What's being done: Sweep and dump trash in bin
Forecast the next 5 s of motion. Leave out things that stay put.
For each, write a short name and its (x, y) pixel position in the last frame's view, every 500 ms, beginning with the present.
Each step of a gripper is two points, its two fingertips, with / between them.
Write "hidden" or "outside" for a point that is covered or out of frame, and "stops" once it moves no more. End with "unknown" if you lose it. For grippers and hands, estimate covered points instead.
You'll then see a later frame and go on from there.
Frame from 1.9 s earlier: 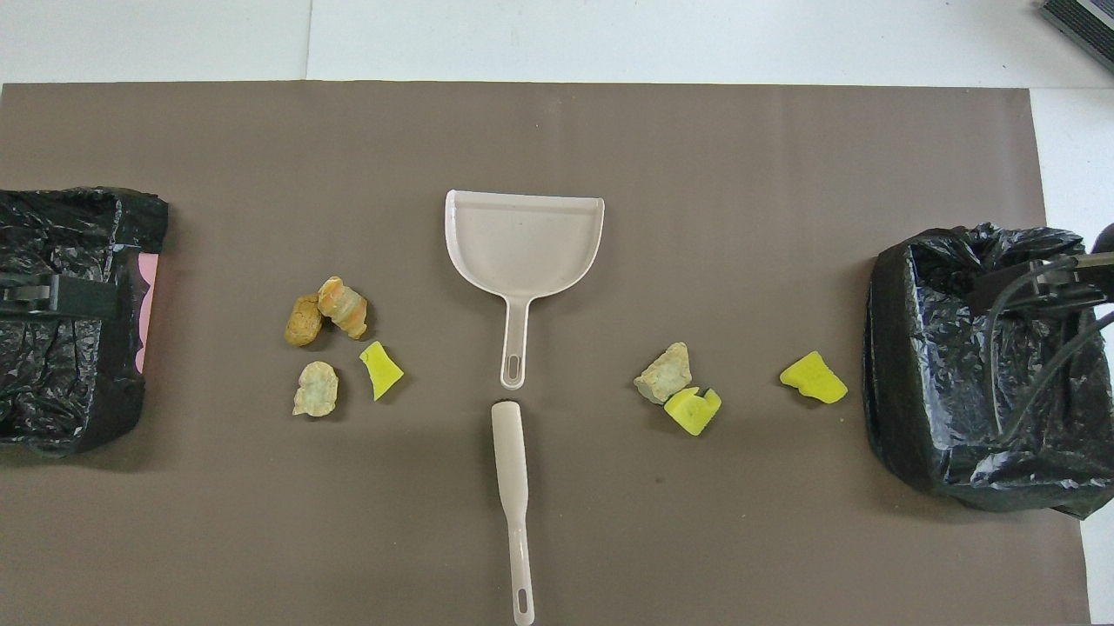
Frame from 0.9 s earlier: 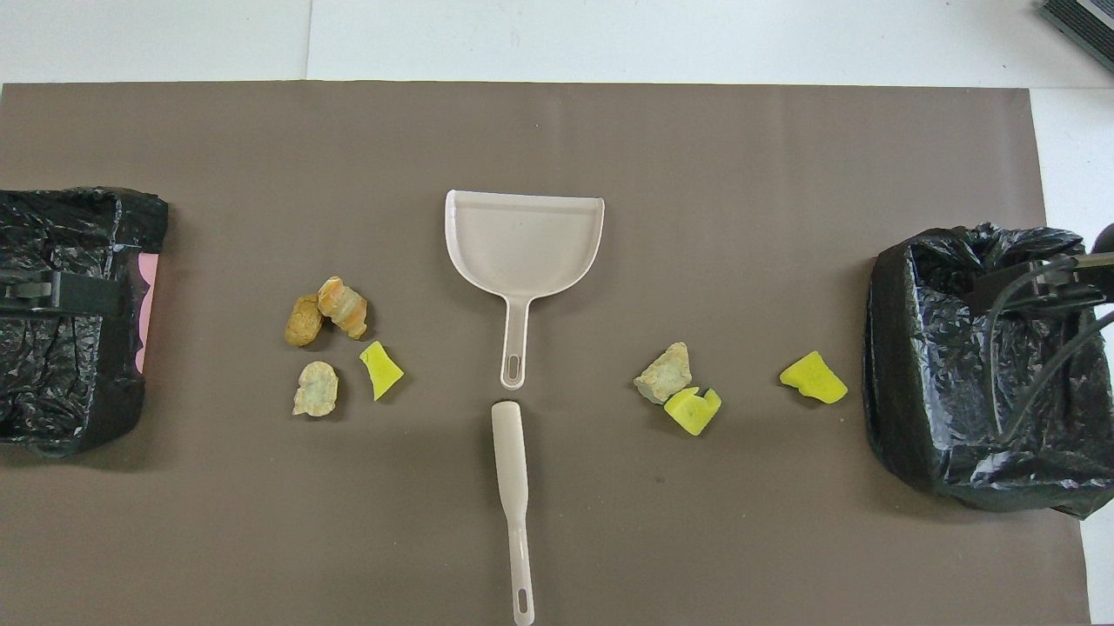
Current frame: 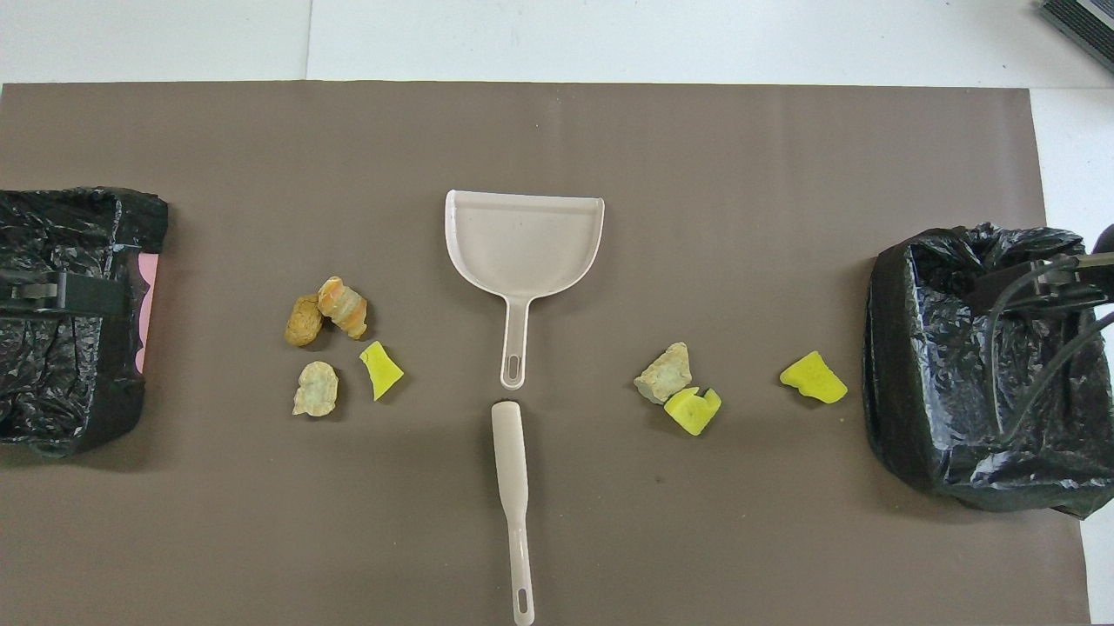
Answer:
beige hand brush: (513, 508) (513, 508) (513, 508) (513, 508) (513, 508) (513, 508) (513, 508) (513, 508) (513, 508) (511, 514) (484, 523)
robot's left gripper: (118, 305)/(15, 307) (135, 308)/(33, 308) (230, 360)/(134, 360) (334, 437)/(244, 435) (410, 480)/(327, 475) (493, 531)/(417, 528) (546, 537)/(477, 538) (552, 554)/(486, 554) (548, 552)/(498, 552) (530, 555)/(511, 555) (499, 575)/(479, 575)
robot's right gripper: (1070, 297)/(976, 303) (1071, 300)/(977, 306) (1037, 299)/(949, 305) (990, 272)/(911, 281) (996, 280)/(918, 287) (981, 279)/(905, 283) (911, 284)/(835, 287) (807, 304)/(730, 303) (710, 323)/(637, 319) (622, 325)/(554, 313) (569, 334)/(505, 316)

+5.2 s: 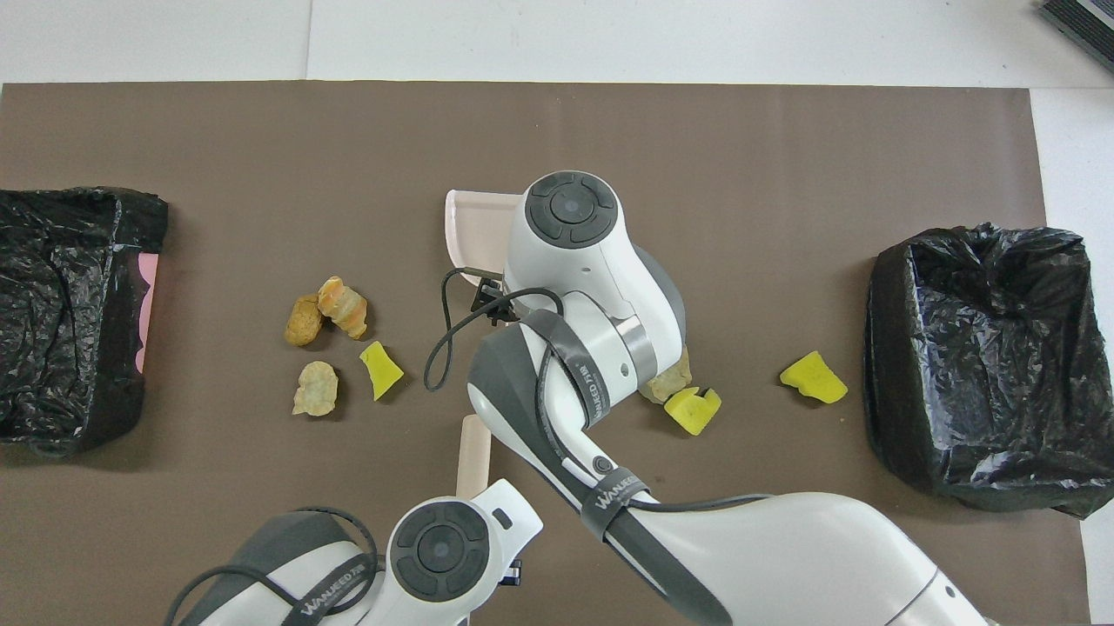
beige dustpan: (524, 268) (524, 268) (524, 268) (526, 267) (530, 262) (533, 254) (542, 268) (551, 301) (547, 342) stops
beige hand brush: (470, 525) (409, 515) (348, 494) (291, 449) (249, 401) (192, 335) (220, 339) (244, 359) (283, 364) (337, 371) (408, 390)
brown nugget: (303, 320) (303, 320) (303, 320) (303, 320) (303, 320) (303, 320) (303, 320) (303, 320) (323, 317) (375, 317) (449, 332)
orange and cream bread piece: (343, 306) (343, 306) (343, 306) (343, 306) (343, 306) (343, 306) (343, 306) (343, 306) (353, 306) (411, 312) (487, 323)
yellow sponge wedge: (379, 369) (379, 369) (379, 369) (379, 369) (379, 369) (379, 369) (379, 369) (379, 369) (379, 369) (381, 370) (432, 402)
robot's left gripper: (479, 573)/(459, 572) (409, 570)/(387, 568) (350, 546)/(328, 545) (290, 495)/(267, 495) (243, 463)/(220, 465) (202, 391)/(180, 393) (219, 385)/(199, 385) (244, 405)/(225, 405) (285, 409)/(265, 409) (337, 413)/(319, 411) (412, 434)/(394, 431)
robot's right gripper: (564, 336)/(499, 319) (532, 362)/(478, 351) (528, 359)/(495, 354) (527, 349)/(505, 345) (539, 329)/(517, 329) (578, 328)/(558, 335) (625, 310)/(611, 326) (644, 295)/(640, 317) (640, 332)/(639, 354) stops

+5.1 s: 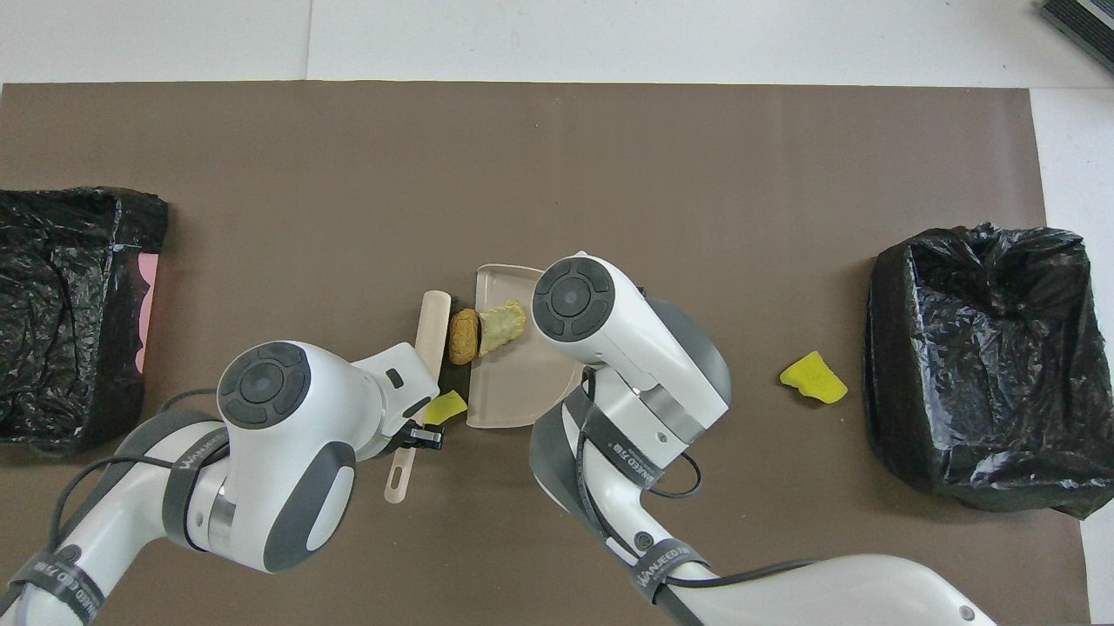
beige dustpan: (545, 348) (548, 351) (552, 356) (554, 365) (551, 365) (539, 365) (534, 360) (554, 340) (571, 328) (642, 299) (759, 287)
beige hand brush: (421, 393) (395, 393) (334, 395) (275, 443) (294, 441) (374, 436) (442, 427) (451, 405) (424, 383) (429, 410) (494, 458)
brown nugget: (463, 336) (487, 346) (498, 351) (499, 365) (497, 366) (510, 372) (527, 371) (554, 347) (573, 334) (647, 308) (763, 295)
orange and cream bread piece: (501, 325) (526, 335) (536, 339) (536, 349) (532, 349) (530, 343) (535, 334) (564, 312) (586, 299) (657, 269) (771, 253)
pale oval food scrap: hidden hidden (326, 384) (326, 384) (332, 384) (412, 384) (481, 379) (502, 357) (519, 343) (591, 321) (707, 311)
yellow sponge wedge: (442, 409) (446, 396) (447, 377) (447, 377) (451, 379) (489, 394) (524, 402) (544, 380) (563, 367) (640, 343) (760, 333)
robot's left gripper: (422, 437)/(404, 433) (443, 432)/(425, 429) (341, 439)/(321, 444) (297, 478)/(277, 488) (316, 475)/(297, 482) (401, 476)/(383, 478) (460, 473)/(441, 474) (476, 448)/(457, 450) (435, 430)/(414, 433) (438, 457)/(416, 460) (527, 504)/(506, 508)
robot's right gripper: (641, 338)/(639, 360) (646, 342)/(643, 363) (651, 337)/(652, 358) (651, 335)/(654, 356) (643, 340)/(645, 361) (629, 348)/(630, 369) (629, 348)/(628, 369) (655, 331)/(653, 353) (670, 322)/(668, 343) (758, 284)/(759, 306) (874, 261)/(877, 285)

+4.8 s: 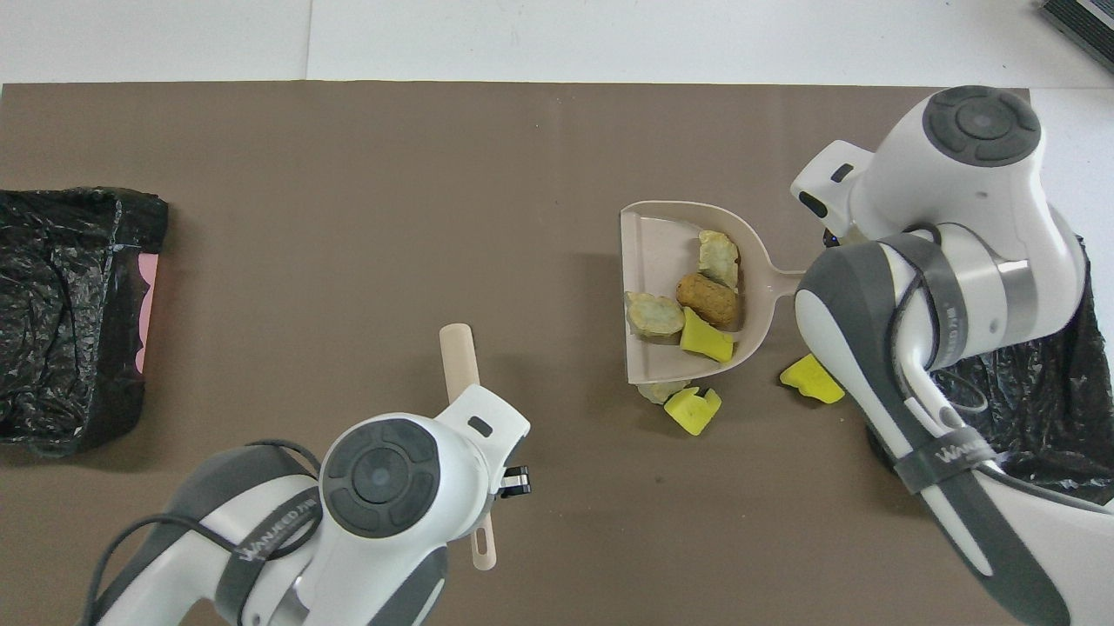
beige dustpan: (703, 290) (829, 282) (958, 293) (1051, 331) (1048, 363) (1065, 357) (1092, 365) (1107, 362) (1111, 357) (1107, 361) (1110, 367)
beige hand brush: (468, 440) (525, 481) (544, 492) stops
brown nugget: (710, 301) (829, 288) (956, 299) (1060, 329) (1052, 360) (977, 362) (961, 368) stops
orange and cream bread piece: (719, 259) (835, 246) (962, 254) (1067, 284) (1051, 316) (989, 313) (952, 313) (936, 313) stops
pale oval food scrap: (653, 315) (773, 307) (902, 321) (1011, 361) (1008, 396) (970, 412) stops
yellow sponge wedge: (705, 337) (829, 328) (963, 339) (1076, 373) (1076, 403) (1040, 403) (1084, 411) (1105, 403) (1107, 400) (1058, 400) (1044, 381)
robot's left gripper: (486, 486)/(465, 489) (543, 526)/(523, 528) (560, 538)/(540, 540) (557, 537)/(538, 540) (562, 536)/(532, 541) (562, 505)/(502, 518) (480, 428)/(416, 442) (379, 413)/(309, 421) (323, 404)/(246, 409) (221, 366)/(137, 368) (117, 336)/(21, 336)
robot's right gripper: (825, 272)/(827, 295) (950, 254)/(955, 278) (1087, 253)/(1094, 278) outside outside outside outside outside outside outside outside

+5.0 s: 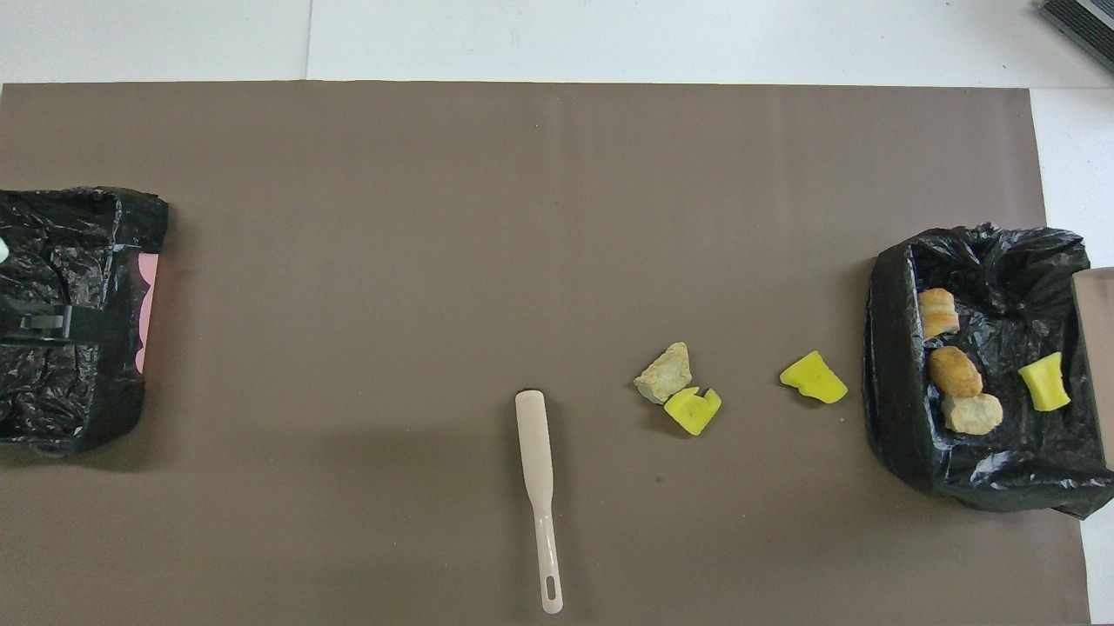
beige dustpan: (1111, 367) (1045, 353) (900, 330) (790, 310) (702, 280) (621, 277) (584, 263) (567, 252) stops
robot's left gripper: (116, 334)/(20, 334) (96, 293)/outside (109, 294)/(9, 292) (102, 315)/(2, 314) (93, 333)/outside (82, 332)/outside (85, 334)/outside (87, 336)/outside (88, 333)/outside (101, 282)/outside (200, 272)/(103, 256)
robot's right gripper: outside outside (1039, 376)/(1028, 401) (887, 387)/(869, 403) (761, 376)/(738, 383) (639, 361)/(617, 363) (569, 335)/(546, 333) (590, 343)/(525, 337) (575, 419)/(506, 423) (575, 504)/(510, 510) (574, 541)/(523, 545)

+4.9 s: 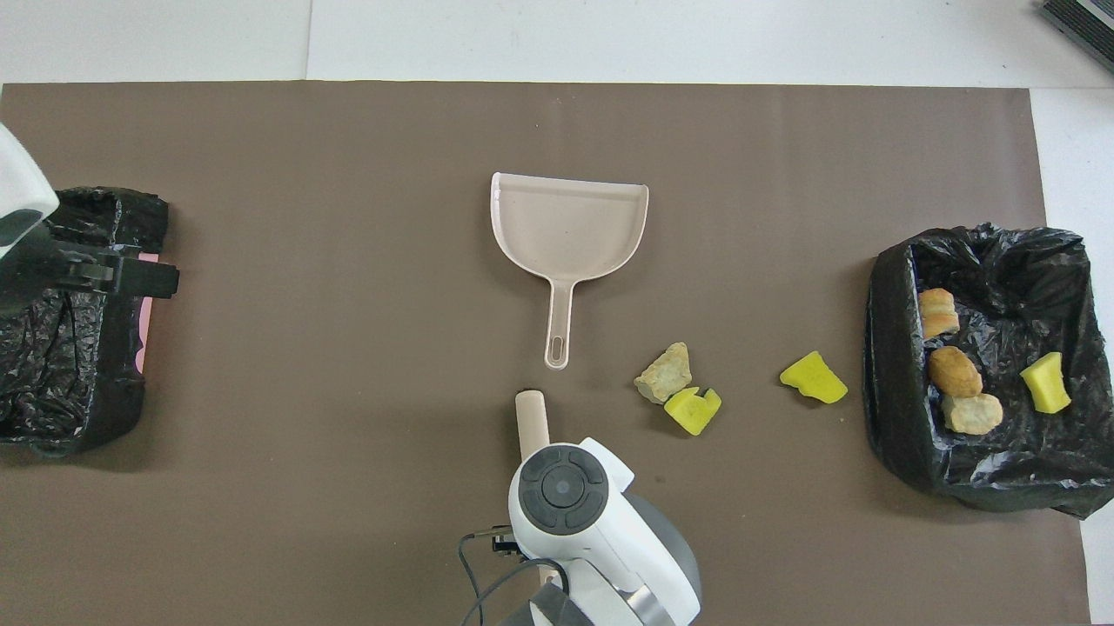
beige dustpan: (567, 252) (567, 252) (567, 252) (567, 252) (567, 252) (567, 252) (567, 252) (567, 252) (567, 252) (557, 260) (527, 248)
beige hand brush: (538, 497) (538, 497) (560, 500) (615, 499) (729, 476) (827, 446) (874, 449) (875, 465) (831, 473) (766, 471) (764, 463)
yellow sponge piece: (813, 377) (813, 377) (813, 377) (813, 377) (813, 377) hidden (813, 377) (803, 378) (763, 379) (706, 375) (703, 370)
robot's left gripper: (171, 278)/(73, 263) (221, 263)/(126, 249) (230, 257)/(135, 242) (271, 230)/(181, 224) (376, 232)/(292, 229) (517, 274)/(445, 270) (560, 304)/(494, 297) (593, 326)/(530, 318) (578, 322)/(543, 318) (558, 331)/(537, 329) (500, 325)/(480, 316)
robot's right gripper: (581, 541)/(529, 545) (567, 545)/(528, 548) (562, 551)/(544, 552) (623, 554)/(603, 552) (737, 526)/(716, 522) (853, 486)/(831, 484) (908, 489)/(887, 488) (909, 515)/(889, 517) (863, 522)/(845, 526) (792, 523)/(774, 527) (775, 522)/(756, 525)

